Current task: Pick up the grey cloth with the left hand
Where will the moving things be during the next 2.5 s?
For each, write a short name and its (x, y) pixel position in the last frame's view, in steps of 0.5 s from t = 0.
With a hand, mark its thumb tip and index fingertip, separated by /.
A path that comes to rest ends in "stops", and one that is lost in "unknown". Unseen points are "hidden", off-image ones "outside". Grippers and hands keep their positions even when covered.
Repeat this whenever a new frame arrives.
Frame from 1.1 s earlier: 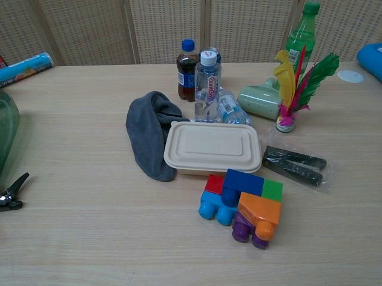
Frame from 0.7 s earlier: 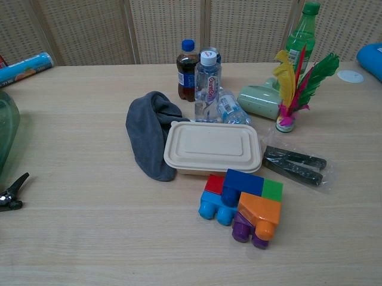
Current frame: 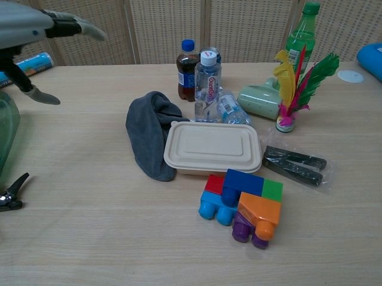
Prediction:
grey cloth: (151, 135) (151, 135) (151, 135) (150, 137) (149, 127) (155, 63)
left robot hand: (58, 102)/(105, 38) (111, 118)/(157, 76) (139, 131)/(180, 97) (142, 139)/(175, 109) (148, 130)/(163, 108) outside

